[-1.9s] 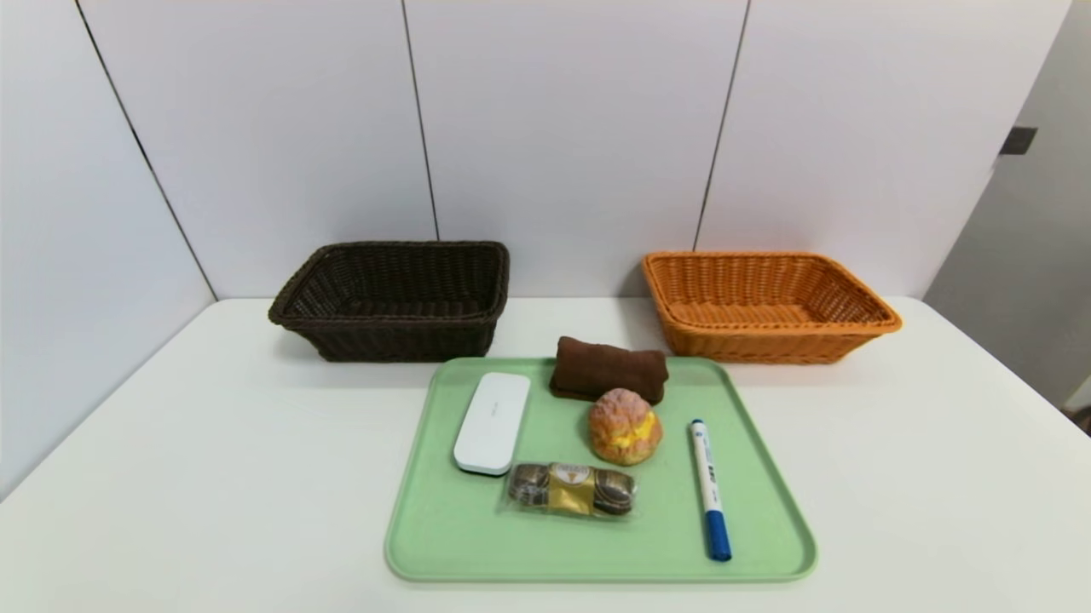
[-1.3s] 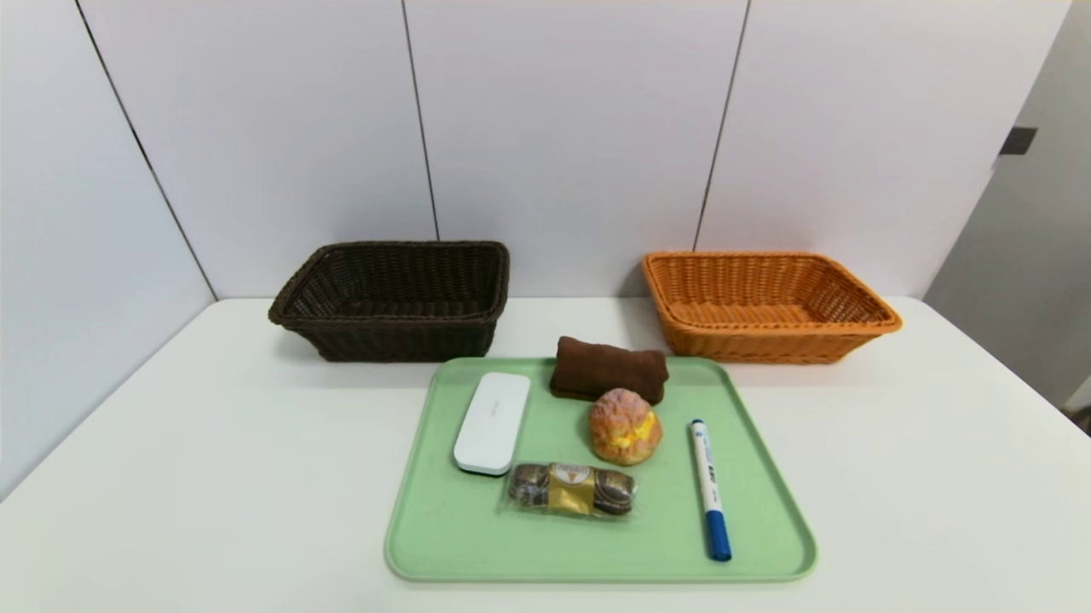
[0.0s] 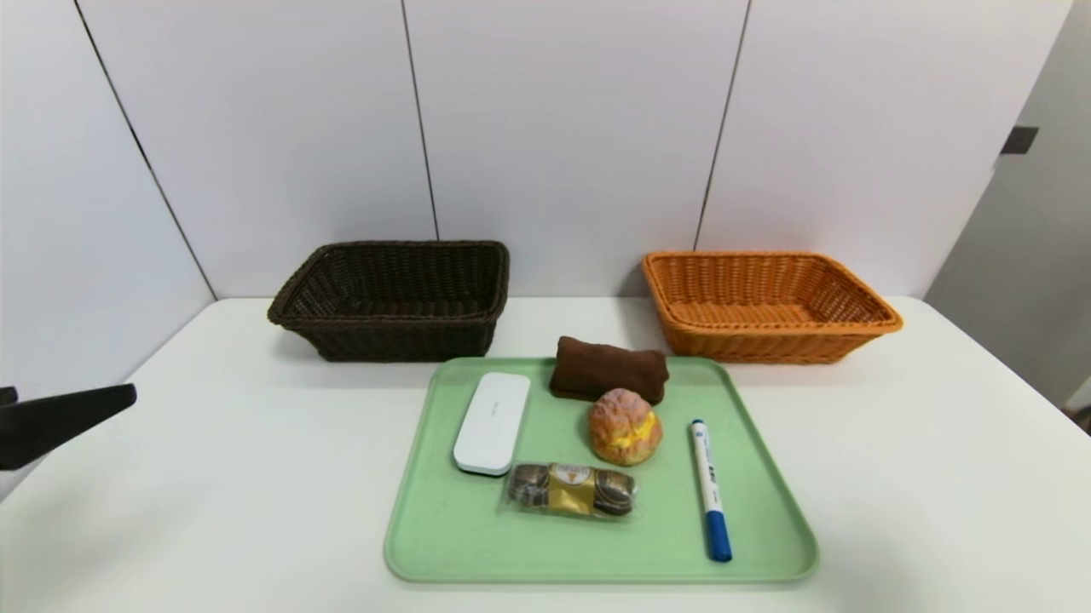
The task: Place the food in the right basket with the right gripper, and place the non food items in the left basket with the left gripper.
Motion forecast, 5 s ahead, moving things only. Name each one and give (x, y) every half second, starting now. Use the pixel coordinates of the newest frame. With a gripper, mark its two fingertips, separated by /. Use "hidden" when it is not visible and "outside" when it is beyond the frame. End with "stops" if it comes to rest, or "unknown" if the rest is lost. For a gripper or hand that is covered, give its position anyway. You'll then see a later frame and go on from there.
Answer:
white flat case: (493, 422) (493, 422) (493, 422) (493, 422) (493, 422) (493, 422) (492, 423) (489, 424) (479, 420) (431, 394) (337, 336)
robot's left gripper: (3, 403)/(123, 392) (147, 334)/(246, 327) (276, 332)/(365, 328) (364, 351)/(451, 349) (417, 361)/(504, 363) (447, 375)/(530, 380) (462, 396)/(539, 404) (467, 403)/(525, 410) (470, 397)/(515, 402) (431, 369)/(484, 377) (348, 308)/(399, 336)
robot's right gripper: outside (1005, 305)/outside (872, 287)/(946, 270) (760, 312)/(824, 289) (751, 321)/(814, 298) stops

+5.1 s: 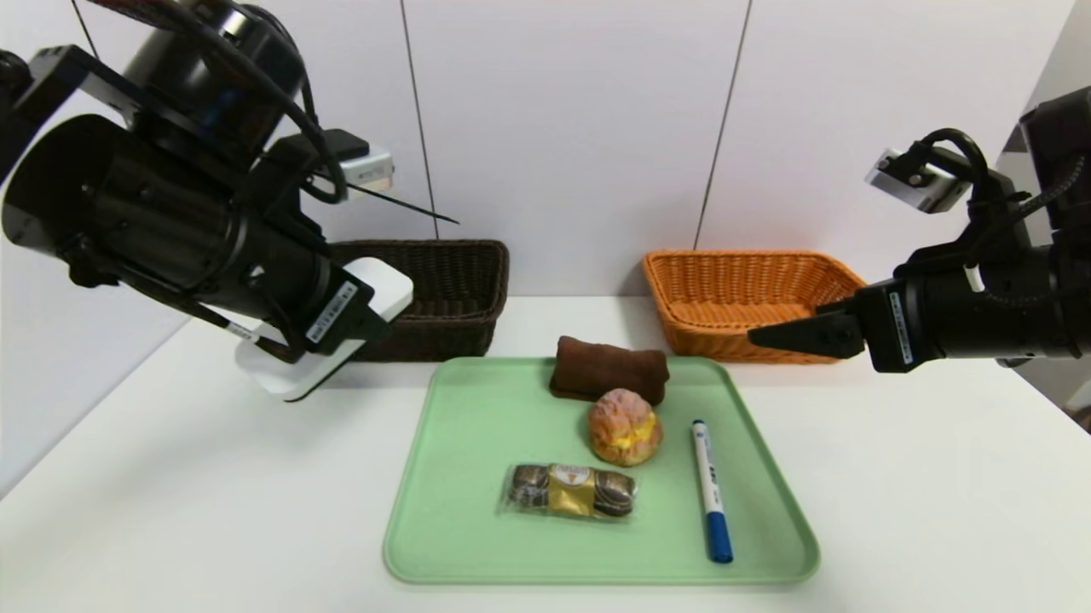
white flat case: (324, 329) (344, 285) (365, 259) (382, 283) (384, 288) (382, 306) stops
robot's left gripper: (336, 296)/(384, 327) (334, 234)/(363, 268) (375, 239)/(398, 267) (390, 267)/(411, 293) (391, 273)/(411, 298) (387, 264)/(415, 297) (368, 221)/(414, 253) (322, 222)/(395, 222) (262, 316)/(349, 320) (232, 384)/(321, 402) (218, 402)/(307, 424)
robot's right gripper: (757, 322)/(820, 299) (755, 326)/(817, 300) (754, 343)/(816, 317) (755, 347)/(818, 321) (753, 348)/(816, 323) (755, 347)/(818, 322) (756, 335)/(821, 310) (742, 303)/(806, 278) (645, 308)/(706, 267) (556, 399)/(612, 333) (531, 487)/(574, 398)

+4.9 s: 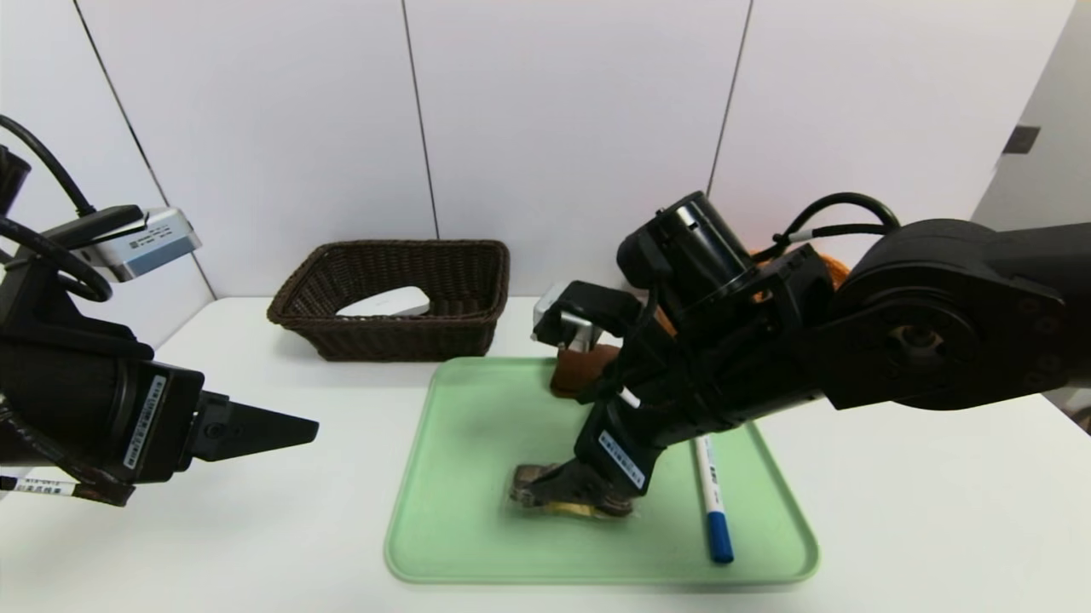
chocolate packet with gold label: (569, 490) (569, 490) (569, 490) (569, 492) (568, 469) (594, 383) (673, 263) (767, 238) (760, 262) (746, 272) (742, 298)
robot's left gripper: (220, 398)/(309, 420) (216, 411)/(305, 433) (218, 414)/(308, 437) (225, 411)/(314, 434) (224, 413)/(313, 435) (215, 410)/(305, 432) (213, 407)/(303, 429) (214, 410)/(303, 432) (219, 417)/(308, 439) (220, 426)/(309, 448) (229, 419)/(317, 440)
robot's right gripper: (530, 468)/(578, 384) (530, 513)/(567, 420) (530, 532)/(564, 443) (545, 518)/(565, 459) (557, 491)/(560, 483) (561, 398)/(564, 390) (664, 257)/(668, 250) (770, 237)/(773, 230) (770, 259)/(771, 253) (748, 268)/(750, 262) (736, 284)/(739, 277)

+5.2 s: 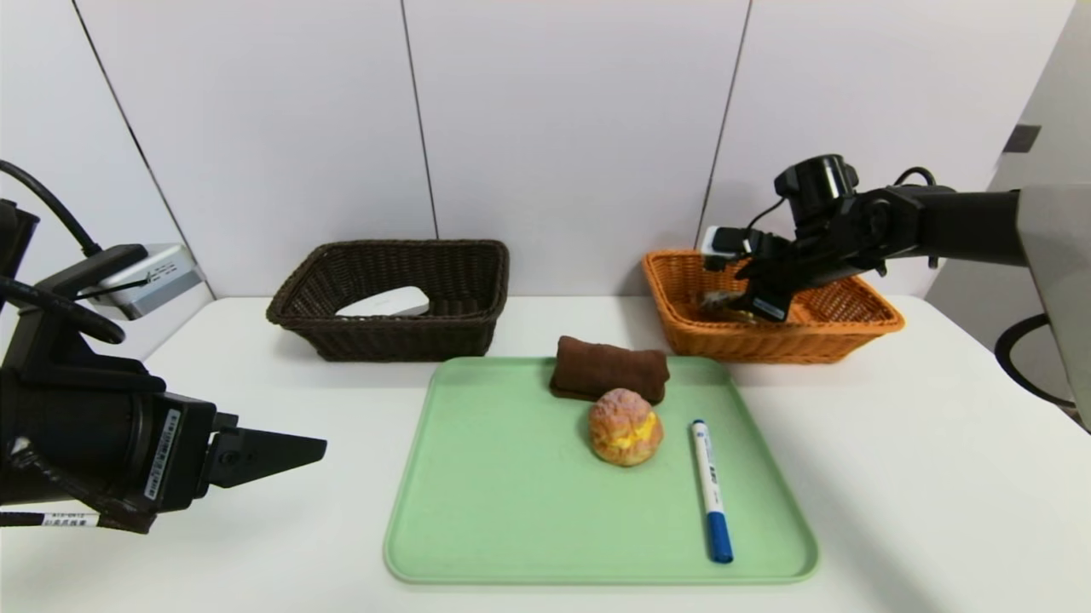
cream puff: (624, 427) (624, 427) (624, 427) (624, 427) (624, 427) (624, 428) (623, 428) (622, 429) (618, 429) (622, 371) (695, 262)
robot's left gripper: (229, 419)/(317, 440) (229, 419)/(317, 439) (230, 413)/(318, 433) (238, 390)/(325, 408) (252, 391)/(338, 408) (253, 394)/(339, 411) (254, 397)/(339, 414) stops
robot's right gripper: (735, 294)/(741, 272) (735, 286)/(753, 243) (742, 237)/(787, 195) (749, 222)/(816, 205) (755, 261)/(833, 259) (664, 382)/(742, 349) (597, 424)/(673, 385) (585, 435)/(657, 395) (589, 431)/(629, 410) (599, 381)/(633, 365) (670, 260)/(704, 239)

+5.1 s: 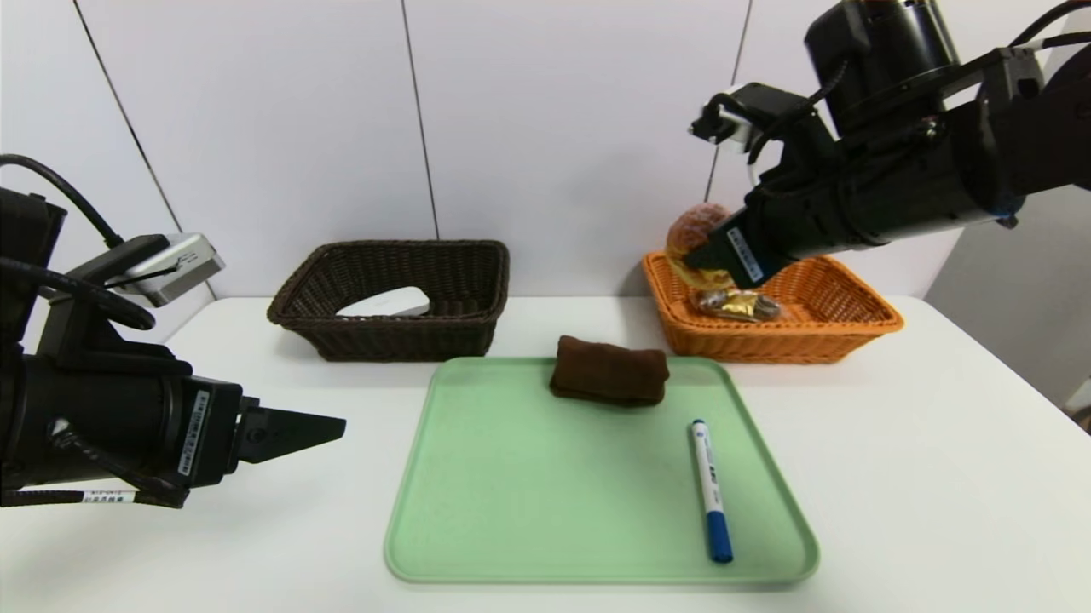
cream puff: (706, 247) (753, 253) (767, 269) (764, 288) (760, 308) (769, 311) stops
robot's left gripper: (251, 403)/(337, 420) (249, 406)/(335, 424) (249, 407)/(336, 425) (249, 413)/(335, 430) (248, 412)/(334, 430) (245, 411)/(331, 428) (264, 389)/(349, 402) (348, 323)/(428, 328) (489, 258)/(567, 275) (587, 296)/(649, 343) (618, 315)/(664, 372)
robot's right gripper: (685, 251)/(719, 228) (760, 245)/(781, 215) (763, 276)/(778, 249) (755, 296)/(771, 268) (753, 305)/(778, 264) (758, 262)/(800, 220) (776, 255)/(841, 240) (814, 325)/(903, 329) (843, 346)/(935, 350) (854, 355)/(947, 358) (857, 376)/(950, 379)

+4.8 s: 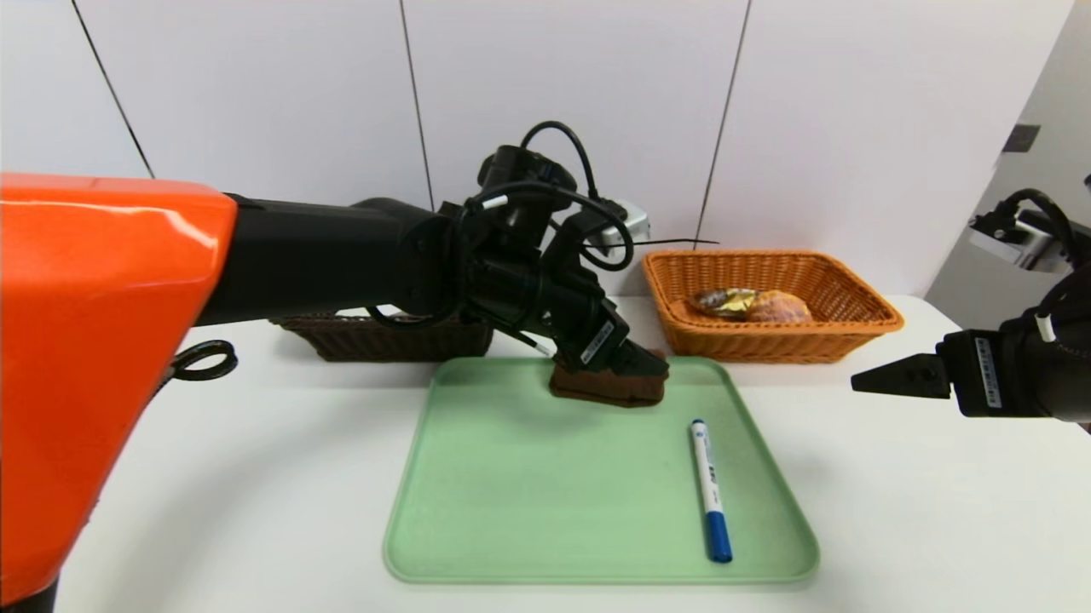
rolled brown towel: (609, 371) (609, 371) (609, 365) (609, 359) (604, 337) (561, 263) (458, 226) (453, 262) (450, 283) stops
robot's left gripper: (612, 308)/(663, 363) (620, 331)/(663, 385) (610, 345)/(650, 397) (620, 355)/(639, 378) (626, 326)/(632, 334) (576, 238)/(584, 245) (466, 211)/(473, 216) (458, 259)/(464, 263) (455, 260)/(480, 274) (428, 226)/(468, 246) (445, 189)/(502, 208)
robot's right gripper: (857, 372)/(951, 374) (856, 386)/(949, 387) (852, 385)/(944, 386) (851, 382)/(942, 384) (850, 382)/(942, 383) (851, 383)/(942, 383) (850, 397)/(941, 396) stops

